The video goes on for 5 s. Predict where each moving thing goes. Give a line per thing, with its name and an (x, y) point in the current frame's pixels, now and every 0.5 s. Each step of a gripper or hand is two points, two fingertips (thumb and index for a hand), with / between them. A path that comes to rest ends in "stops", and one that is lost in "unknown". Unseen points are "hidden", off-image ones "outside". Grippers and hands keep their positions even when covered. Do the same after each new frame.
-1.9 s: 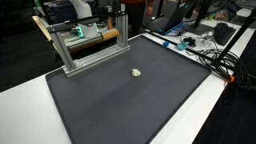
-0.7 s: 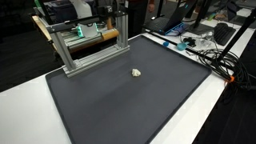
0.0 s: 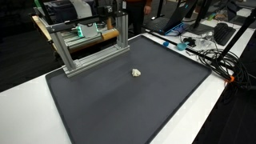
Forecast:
human hand: (144, 12)/(146, 14) (141, 11)/(143, 14) (143, 11)/(144, 14) (151, 10)/(152, 13) (142, 12)/(143, 14) stops
gripper: outside (94, 1)/(111, 0) (94, 1)/outside (96, 1)/outside (96, 1)/outside (96, 1)/outside (96, 1)/outside (96, 1)/outside (98, 6)/(114, 6) (101, 6)/(116, 6) (102, 7)/(117, 6)

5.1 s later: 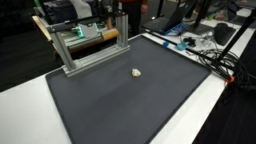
wooden dough roller: (110, 30) (110, 30) (110, 30) (110, 30) (110, 30) (110, 30) (110, 30) (110, 30) (111, 30) (111, 30) (115, 28)
gripper: (102, 7)/(117, 6) (102, 9)/(116, 8) (104, 10)/(114, 9) (103, 10)/(112, 9) (103, 10)/(112, 9) (104, 10)/(112, 9) (104, 10)/(112, 9) (104, 10)/(112, 8) (104, 10)/(111, 8) (105, 10)/(111, 8) (109, 5)/(116, 4)

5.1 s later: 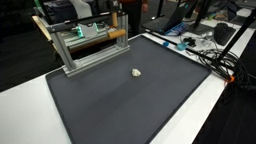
wooden dough roller: (116, 28) (116, 27) (119, 31) (122, 33) (125, 38) (129, 46) (132, 54) (135, 61) (136, 64) stops
human hand: (142, 10)/(143, 13) (141, 10)/(142, 12) (146, 12)/(147, 14) (153, 14)/(155, 16) (159, 16)/(161, 18) stops
gripper: (109, 5)/(116, 4) (109, 4)/(116, 3) (110, 2)/(119, 1) (115, 7)/(124, 6) (117, 9)/(125, 7) (127, 28)/(133, 26) (130, 39)/(137, 37) (132, 43)/(138, 41) (133, 47)/(139, 44) stops

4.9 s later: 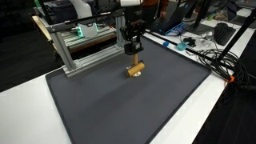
wooden dough roller: (135, 64) (134, 64) (137, 66) (140, 68) (140, 68) (138, 66) (136, 64) (134, 65) (134, 64) (132, 64) (132, 63)
gripper: (131, 48)/(138, 45) (131, 47)/(137, 45) (131, 48)/(138, 45) (134, 52)/(141, 49) (141, 41)/(148, 38) (136, 41)/(143, 38) (133, 48)/(139, 45) (131, 49)/(138, 46) (131, 49)/(137, 46) (130, 49)/(137, 46) (131, 47)/(137, 44)

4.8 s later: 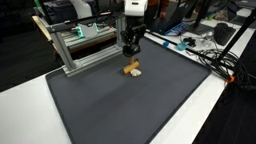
wooden dough roller: (131, 64) (133, 61) (134, 60) (134, 64) (134, 65) (136, 67) (139, 66) (143, 64) (146, 62) (139, 66) (137, 68)
gripper: (130, 50)/(136, 47) (137, 34)/(143, 32) (130, 44)/(137, 41) (131, 50)/(138, 46) (132, 51)/(138, 47) (135, 53)/(141, 49) (138, 55)/(144, 52) (141, 59)/(147, 55) (145, 44)/(151, 40) (136, 52)/(142, 48) (134, 52)/(140, 49)

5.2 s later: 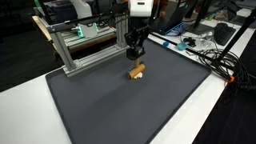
wooden dough roller: (136, 67) (134, 66) (133, 65) (133, 60) (132, 44) (117, 39) (114, 47) (123, 50) (133, 59) (134, 64) (135, 68)
human hand: (160, 16)/(162, 18) (160, 16)/(162, 18) (159, 16)/(161, 18) (158, 17)/(160, 19) (154, 15)/(156, 17) (150, 12)/(152, 14) (154, 15)/(156, 17) (154, 15)/(156, 17) (156, 14)/(157, 16) outside outside
gripper: (133, 52)/(140, 49) (131, 52)/(137, 48) (129, 51)/(136, 48) (131, 49)/(137, 45) (132, 19)/(136, 15) (112, 16)/(115, 12) (112, 20)/(114, 16) (125, 25)/(123, 21) (144, 38)/(139, 35) (141, 46)/(135, 42) (142, 50)/(136, 46)

